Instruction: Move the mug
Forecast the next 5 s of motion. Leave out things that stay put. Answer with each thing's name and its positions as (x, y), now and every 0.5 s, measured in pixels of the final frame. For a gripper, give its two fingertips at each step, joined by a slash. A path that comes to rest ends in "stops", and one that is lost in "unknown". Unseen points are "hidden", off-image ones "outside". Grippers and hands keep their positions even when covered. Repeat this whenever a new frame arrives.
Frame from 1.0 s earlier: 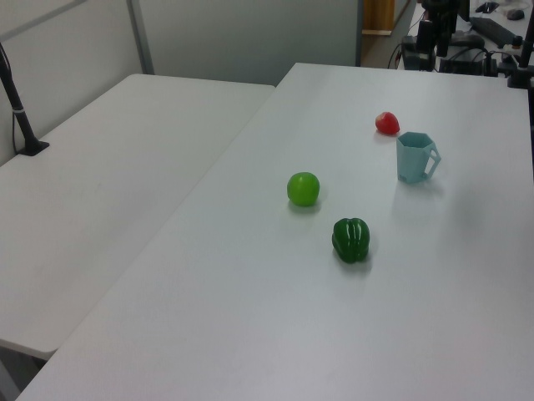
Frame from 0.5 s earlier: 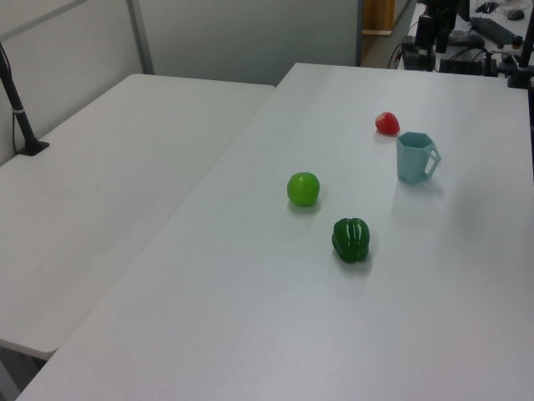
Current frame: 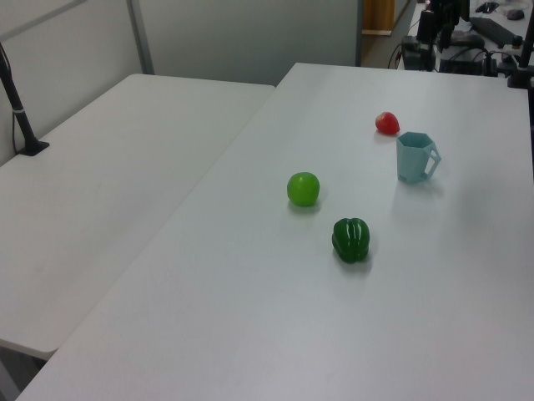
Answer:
gripper: (443, 48)/(425, 60) (443, 48)/(423, 59) (444, 55)/(423, 67) (451, 77)/(431, 89) (460, 103)/(441, 118) (460, 122)/(439, 135) (455, 132)/(432, 145) (441, 145)/(419, 157) (445, 154)/(426, 168) (443, 160)/(429, 169) (435, 160)/(426, 166)

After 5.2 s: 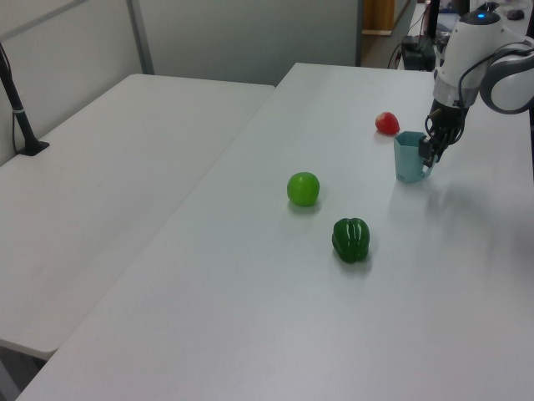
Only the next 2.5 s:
light blue hexagonal mug: (413, 156) (412, 154) (393, 120) (351, 113) (342, 133) (341, 136)
gripper: (434, 161)/(427, 165) (433, 159)/(426, 163) (414, 128)/(407, 131) (368, 120)/(360, 123) (359, 142)/(352, 145) (365, 132)/(343, 141)

